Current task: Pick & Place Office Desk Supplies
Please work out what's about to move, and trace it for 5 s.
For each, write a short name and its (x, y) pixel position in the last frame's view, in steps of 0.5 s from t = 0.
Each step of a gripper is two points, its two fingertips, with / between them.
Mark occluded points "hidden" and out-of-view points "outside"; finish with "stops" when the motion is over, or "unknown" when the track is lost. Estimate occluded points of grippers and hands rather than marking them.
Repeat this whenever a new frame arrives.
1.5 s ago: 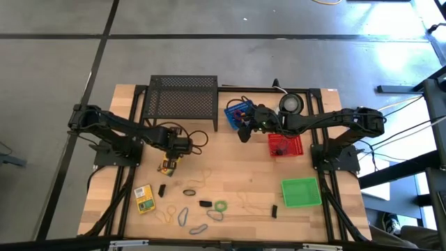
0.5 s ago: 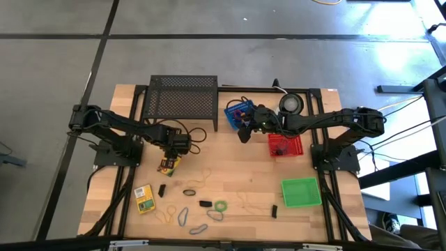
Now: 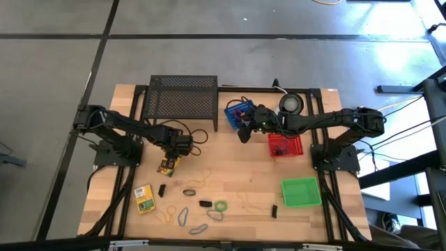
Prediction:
yellow crayon box: (169, 165) (182, 163) (196, 161) (210, 158) (220, 156) stops
robot's left gripper: (177, 151)/(176, 154) (177, 153)/(177, 153) (189, 150)/(189, 150) (209, 151)/(209, 151) (218, 152)/(218, 152) (215, 151)/(215, 151) (215, 147)/(217, 154) (214, 152)/(216, 158) stops
robot's right gripper: (235, 124)/(240, 117) (235, 124)/(240, 117) (232, 134)/(235, 126) (231, 156)/(232, 147) (228, 162)/(229, 152) (228, 159)/(230, 149) (228, 150)/(232, 143) (230, 148)/(234, 141) (236, 148)/(241, 141) (234, 153)/(239, 146) (231, 156)/(235, 150)

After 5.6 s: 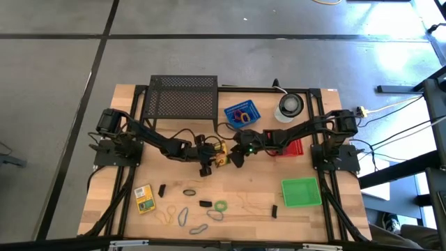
yellow crayon box: (220, 155) (219, 155) (220, 155) (220, 157) (231, 163) (261, 182) (289, 189) (304, 187) stops
robot's left gripper: (213, 153)/(214, 160) (213, 153)/(214, 160) (213, 153)/(214, 160) (213, 152)/(214, 160) (209, 157)/(210, 166) (207, 158)/(208, 166) (206, 157)/(207, 165) (205, 157)/(206, 165) (205, 157)/(206, 165) (203, 159)/(204, 167) (202, 175)/(202, 184)
robot's right gripper: (227, 156)/(230, 150) (222, 155)/(226, 151) (222, 156)/(225, 154) (223, 157)/(224, 156) (232, 164)/(232, 163) (265, 182)/(265, 180) (300, 192)/(300, 190) (311, 188)/(312, 187) (310, 191)/(312, 186) (312, 195)/(315, 188) (300, 194)/(302, 188)

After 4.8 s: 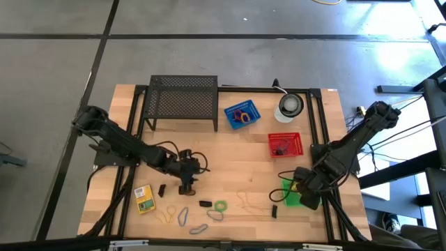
thin tan rubber band: (200, 178) (200, 178) (200, 178) hidden hidden hidden hidden hidden hidden (208, 165) (210, 165)
robot's left gripper: (198, 171)/(198, 180) (201, 178)/(201, 187) (196, 175)/(196, 182) (197, 180)/(197, 180) (202, 165)/(202, 165) (204, 159)/(204, 159) (207, 157)/(207, 157) (207, 158)/(207, 158) (208, 158)/(208, 158) (211, 159)/(211, 159) (213, 159)/(213, 159)
robot's right gripper: (310, 197)/(313, 191) (287, 182)/(289, 175) (275, 164)/(278, 158) (273, 162)/(276, 156) (272, 159)/(275, 153) (271, 158)/(274, 152) (253, 161)/(256, 155) (224, 169)/(225, 162) (213, 169)/(215, 161) (209, 165)/(211, 155) (208, 164)/(209, 157)

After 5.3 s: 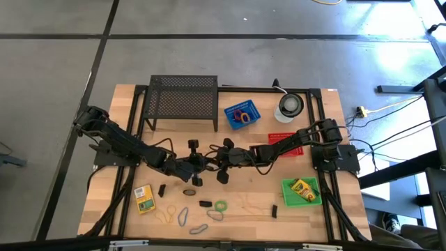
robot's left gripper: (213, 159)/(213, 159) (212, 163)/(213, 166) (210, 164)/(210, 169) (208, 164)/(209, 168) (208, 164)/(209, 168) (208, 164)/(209, 168) (208, 162)/(210, 167) (195, 160)/(197, 167) (193, 150)/(195, 158) (193, 147)/(195, 154) (192, 146)/(194, 152)
robot's right gripper: (209, 161)/(209, 160) (213, 154)/(213, 154) (238, 136)/(238, 136) (269, 133)/(269, 133) (281, 132)/(281, 132) (284, 137)/(284, 137) (285, 141)/(289, 138) (281, 143)/(288, 136) (277, 140)/(283, 133) stops

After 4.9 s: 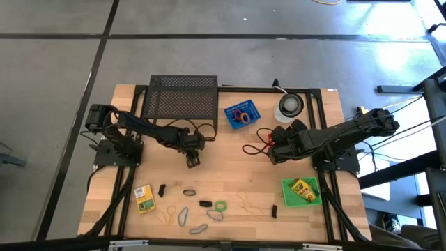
thin tan rubber band: (200, 149) (200, 149) hidden (210, 161) (218, 162) (222, 162) (224, 163) (225, 164) (228, 162) (240, 155) (253, 149)
robot's left gripper: (192, 146)/(194, 152) (193, 149)/(193, 150) (199, 152)/(199, 152) (213, 161)/(213, 161) (219, 160)/(219, 160) (222, 161)/(222, 161) (224, 161)/(224, 161) (226, 163)/(226, 163) (226, 164)/(226, 164) (220, 166)/(220, 171) (204, 167)/(205, 174)
robot's right gripper: (276, 140)/(282, 133) (275, 140)/(282, 133) (273, 141)/(279, 134) (252, 150)/(256, 141) (244, 155)/(246, 145) (230, 166)/(230, 156) (224, 169)/(224, 158) (218, 168)/(218, 157) (218, 163)/(218, 163) (223, 158)/(223, 158) (252, 142)/(252, 142)

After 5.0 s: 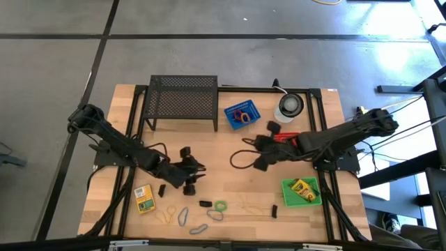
robot's left gripper: (204, 167)/(205, 174) (197, 166)/(200, 173) (196, 167)/(198, 174) (197, 165)/(199, 171) (197, 165)/(199, 171) (193, 173)/(196, 179) (183, 162)/(187, 167) (170, 175)/(173, 180) (160, 188)/(166, 194) (164, 189)/(164, 190) (180, 177)/(180, 177)
robot's right gripper: (252, 142)/(252, 142) (269, 145)/(269, 145) (282, 144)/(282, 144) (293, 140)/(293, 140) (289, 140)/(294, 136) (282, 145)/(290, 137) (278, 149)/(285, 139) (274, 152)/(280, 142) (274, 152)/(280, 142) (275, 156)/(280, 145) (272, 151)/(278, 140)

